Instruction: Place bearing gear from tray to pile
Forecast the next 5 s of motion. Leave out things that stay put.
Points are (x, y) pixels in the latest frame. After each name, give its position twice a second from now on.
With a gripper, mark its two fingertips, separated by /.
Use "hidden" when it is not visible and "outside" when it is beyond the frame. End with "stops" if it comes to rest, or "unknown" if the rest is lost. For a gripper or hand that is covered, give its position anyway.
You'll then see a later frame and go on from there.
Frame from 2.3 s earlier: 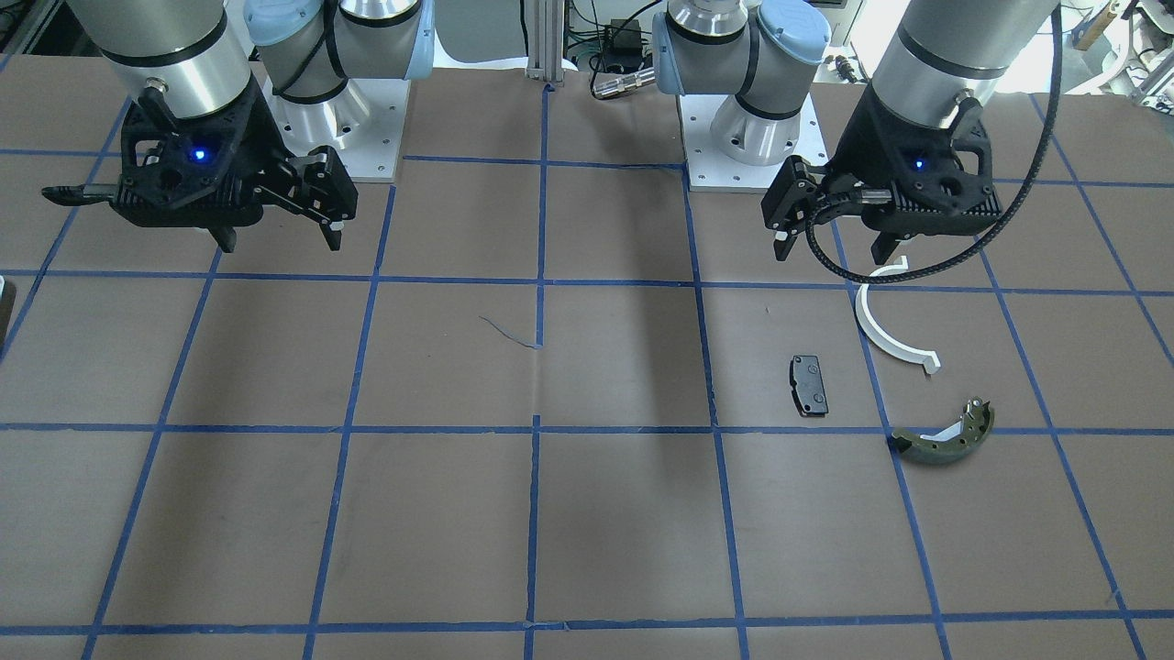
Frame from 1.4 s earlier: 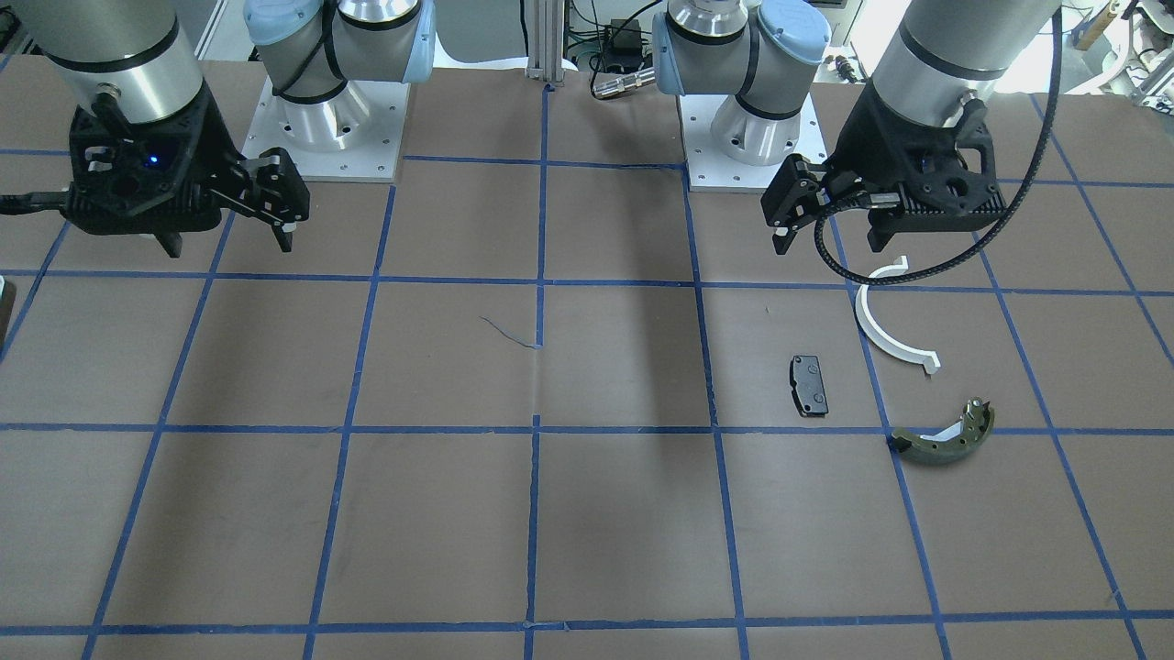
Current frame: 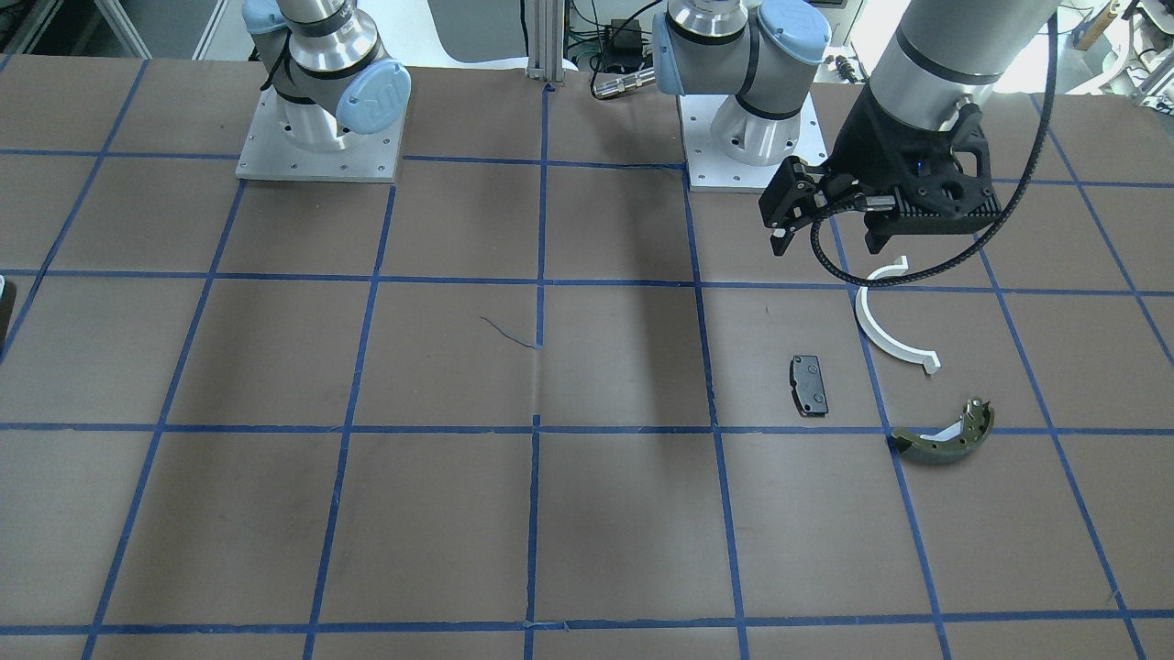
robot's right gripper: outside outside outside outside outside outside outside outside outside outside (28, 364)/(8, 365)

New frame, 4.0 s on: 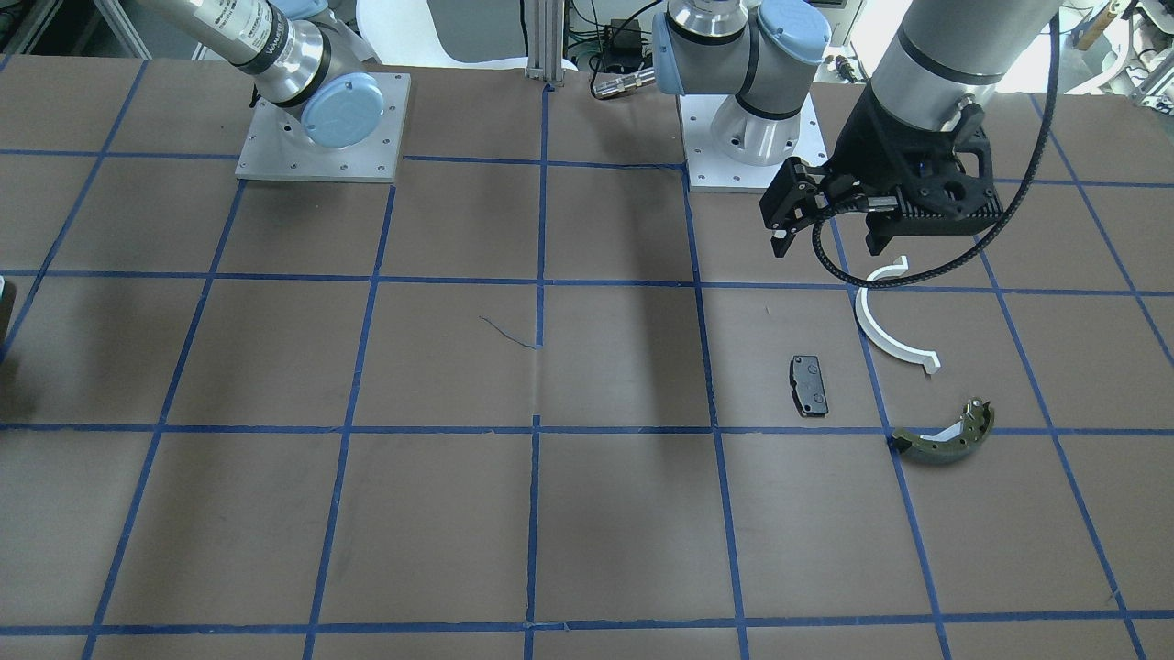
robot's left gripper: (865, 250)/(778, 252) (866, 254)/(777, 251) (865, 254)/(777, 250) (865, 253)/(777, 250) (867, 253)/(778, 250) (868, 253)/(779, 250) (868, 252)/(779, 249) (863, 252)/(775, 249) (808, 268)/(723, 271) (647, 321)/(569, 327) (575, 360)/(507, 367)
robot's right gripper: outside outside (30, 364)/(9, 366) (217, 385)/(197, 385) (429, 373)/(411, 370) (541, 358)/(524, 354) (535, 375)/(499, 369) (441, 382)/(368, 381) (222, 344)/(140, 361) (48, 314)/outside outside

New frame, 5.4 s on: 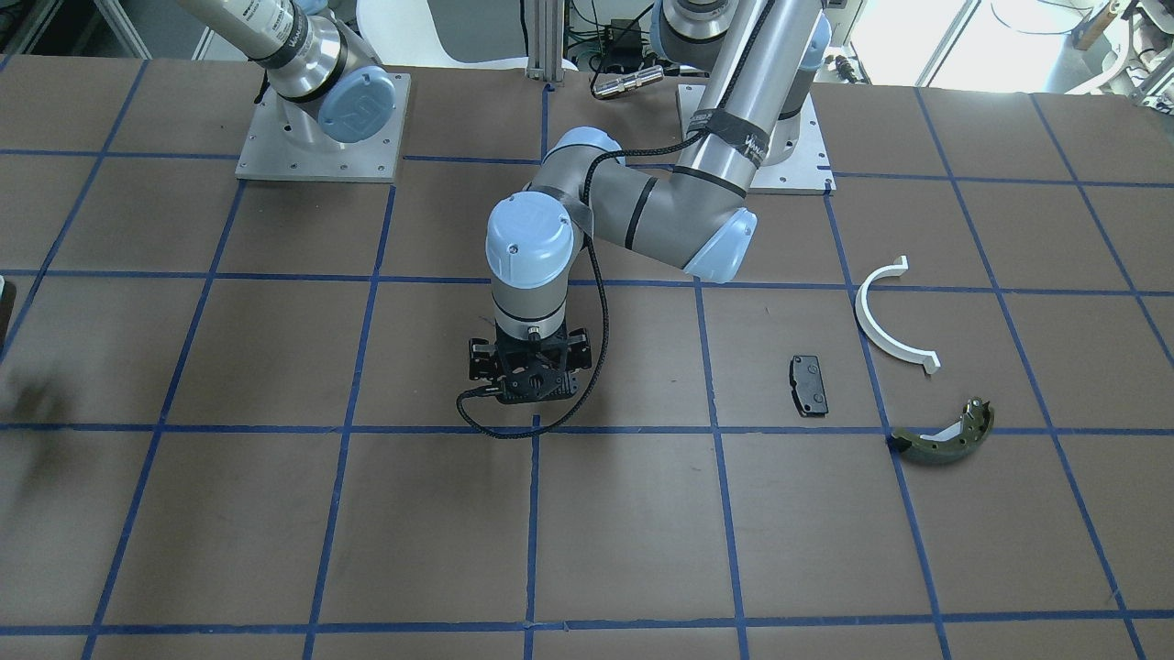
robot's left gripper: (562, 379)/(497, 386) (561, 386)/(498, 393) (559, 389)/(504, 395) (546, 392)/(520, 395) (542, 390)/(526, 392) (587, 385)/(570, 387) (694, 372)/(677, 373) (786, 363)/(770, 362) (851, 357)/(835, 356) (866, 358)/(851, 358) (873, 358)/(845, 357)
robot's right gripper: outside outside outside outside outside outside outside outside (168, 396)/(149, 396) (398, 388)/(380, 386) (548, 361)/(531, 359)

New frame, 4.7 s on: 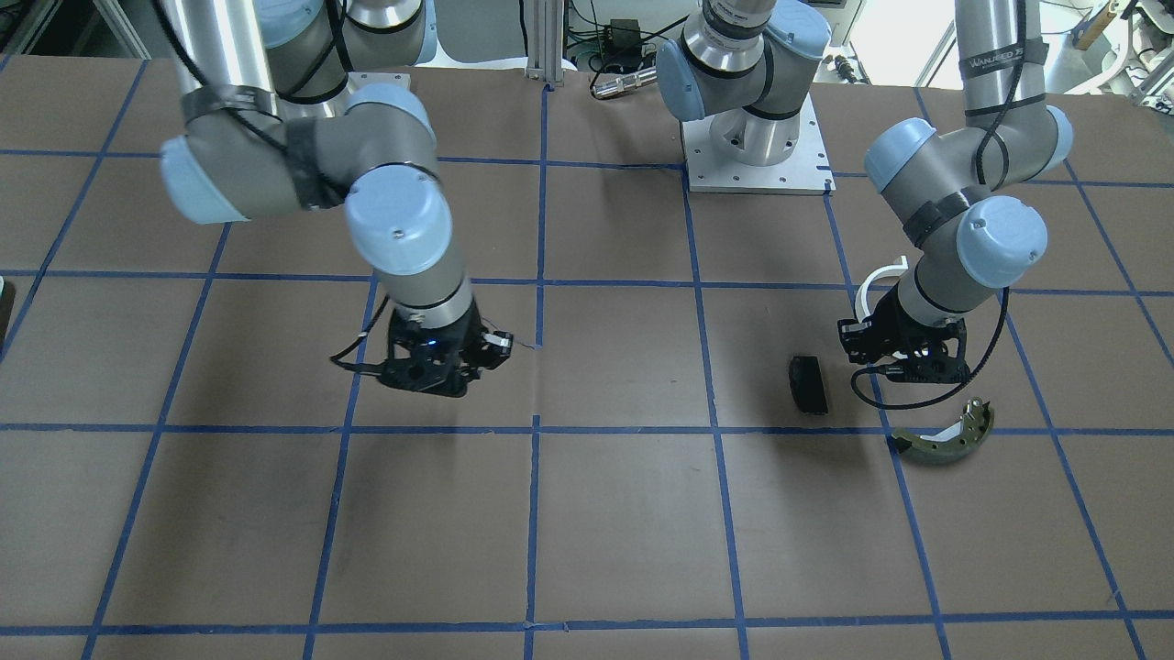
robot's left gripper: (867, 359)/(852, 359) (886, 356)/(837, 356) (877, 367)/(817, 369) (792, 380)/(730, 383) (682, 383)/(619, 388) (630, 378)/(568, 381) (616, 377)/(559, 380) (608, 381)/(565, 382) (595, 386)/(579, 386) (645, 387)/(628, 389) (772, 378)/(756, 379)
robot's right gripper: (475, 372)/(458, 369) (569, 360)/(552, 359) (589, 360)/(545, 357) (544, 368)/(474, 366) (415, 359)/(335, 361) (333, 274)/(241, 280) (317, 236)/(226, 243) (311, 238)/(218, 240) (308, 234)/(216, 235) (316, 240)/(226, 242) (322, 244)/(234, 247)

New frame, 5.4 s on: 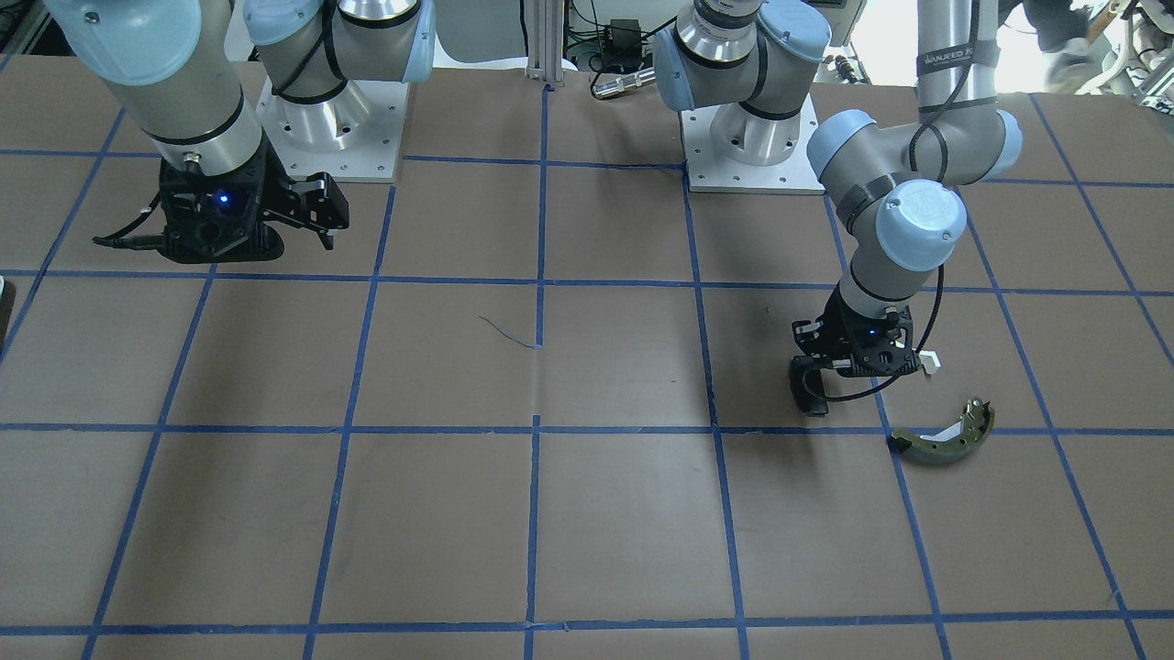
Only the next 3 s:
robot's left gripper: (831, 363)/(816, 363) (848, 361)/(833, 362) (853, 361)/(826, 363) (868, 351)/(810, 354) (847, 278)/(771, 283) (816, 208)/(735, 208) (819, 228)/(733, 220)
robot's right gripper: (327, 243)/(241, 247) (329, 242)/(243, 247) (328, 244)/(242, 251) (327, 243)/(240, 251) (316, 273)/(225, 279) (310, 288)/(216, 293) (313, 296)/(219, 298)

